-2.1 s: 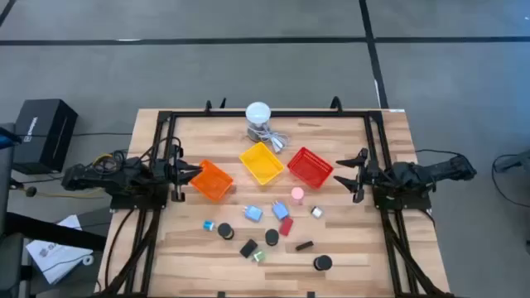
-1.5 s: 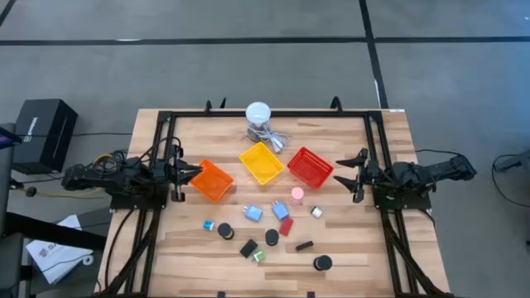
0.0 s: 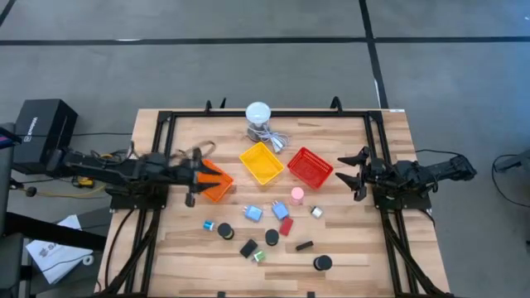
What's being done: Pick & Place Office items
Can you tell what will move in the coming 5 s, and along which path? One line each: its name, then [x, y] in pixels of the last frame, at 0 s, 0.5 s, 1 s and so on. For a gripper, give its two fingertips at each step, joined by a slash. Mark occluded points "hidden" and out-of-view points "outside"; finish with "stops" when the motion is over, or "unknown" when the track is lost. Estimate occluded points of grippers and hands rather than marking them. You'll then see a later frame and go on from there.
small blue USB charger: [208, 225] [208, 225] [208, 225] [208, 225] [208, 225] [206, 226] [208, 213] [211, 193] [209, 186] [206, 179] hidden
robot's left gripper: [224, 176]/[223, 185] [222, 201]/[218, 212] [215, 220]/[212, 230] [213, 219]/[211, 229] [211, 221]/[209, 230] [211, 222]/[210, 229] [214, 217]/[213, 224] [211, 178]/[213, 185] [208, 174]/[210, 181] [212, 171]/[214, 183] [226, 185]/[225, 198]
robot's right gripper: [336, 172]/[338, 158] [334, 166]/[335, 153] [310, 173]/[312, 160] [283, 179]/[286, 164] [278, 182]/[281, 167] stops

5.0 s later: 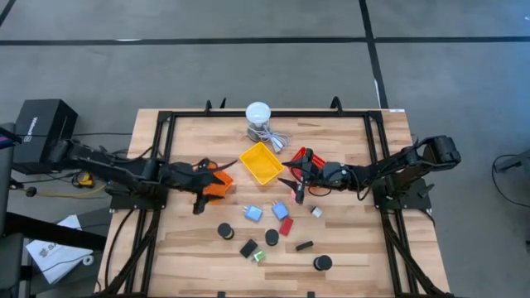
yellow bottle with black cap: [226, 231] [226, 231] [226, 231] [227, 230] [230, 223] [241, 185] [250, 155] [254, 157] [265, 160] [267, 168] [267, 168]
robot's left gripper: [226, 185]/[225, 198] [232, 211]/[228, 226] [233, 223]/[227, 240] [233, 225]/[228, 238] [236, 215]/[233, 227] [247, 171]/[247, 183] [255, 144]/[257, 154] [255, 148]/[258, 158] [254, 148]/[257, 159] [259, 155]/[261, 167] [266, 150]/[268, 165]

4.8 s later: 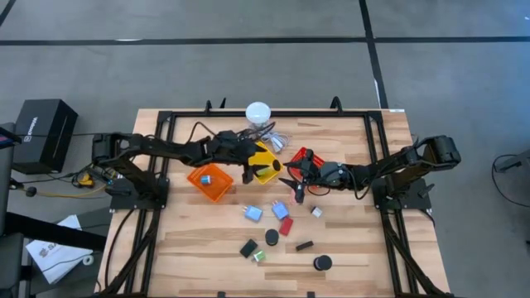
yellow bottle with black cap: [267, 168] [267, 168] [267, 168] [267, 167] [267, 166] [262, 163] [256, 160] [253, 158] stops
robot's left gripper: [267, 151]/[269, 166] [268, 156]/[269, 170] [270, 159]/[271, 173] [271, 162]/[272, 174] [272, 163]/[273, 173] [274, 156]/[275, 165] [260, 152]/[261, 161] [252, 151]/[255, 158] [252, 150]/[256, 157] [252, 149]/[257, 160] [245, 138]/[250, 149]

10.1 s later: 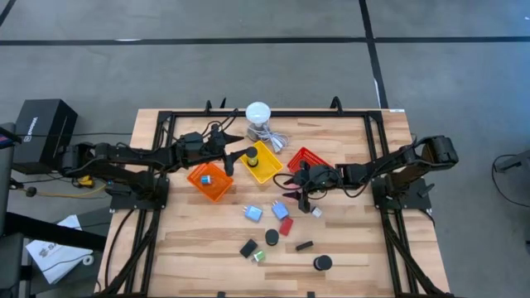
pink bottle: [291, 191] [291, 191] [291, 191] [291, 192] [291, 192] [291, 192] [290, 189] [285, 172] [274, 158] [264, 154] [262, 163]
robot's left gripper: [245, 139]/[249, 149] [245, 139]/[249, 149] [245, 139]/[249, 149] [258, 160]/[258, 172] [292, 175]/[292, 190] [297, 183]/[297, 198] [297, 184]/[296, 195] [296, 176]/[296, 186] [268, 141]/[271, 150] [268, 140]/[271, 149] [267, 155]/[271, 164]
robot's right gripper: [283, 194]/[283, 185] [283, 194]/[284, 185] [279, 195]/[279, 183] [287, 197]/[287, 184] [316, 186]/[316, 174] [320, 179]/[321, 167] stops

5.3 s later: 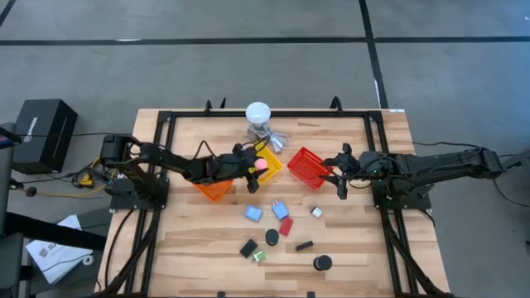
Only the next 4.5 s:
dark bottle with black cap: [272, 238] [272, 238] [272, 238] [272, 238] [272, 238] [272, 238] [272, 237] [273, 235] [274, 231] [276, 228]
robot's left gripper: [264, 158]/[268, 167] [257, 160]/[263, 170] [256, 159]/[262, 169] [260, 181]/[261, 195] [276, 229]/[271, 245] [279, 227]/[274, 244] [277, 228]/[273, 244] [278, 228]/[274, 242] [279, 228]/[276, 240] [280, 222]/[278, 234]
robot's right gripper: [318, 175]/[320, 164] [318, 175]/[320, 164] [318, 175]/[320, 164] [314, 176]/[316, 165] [307, 176]/[309, 165] stops

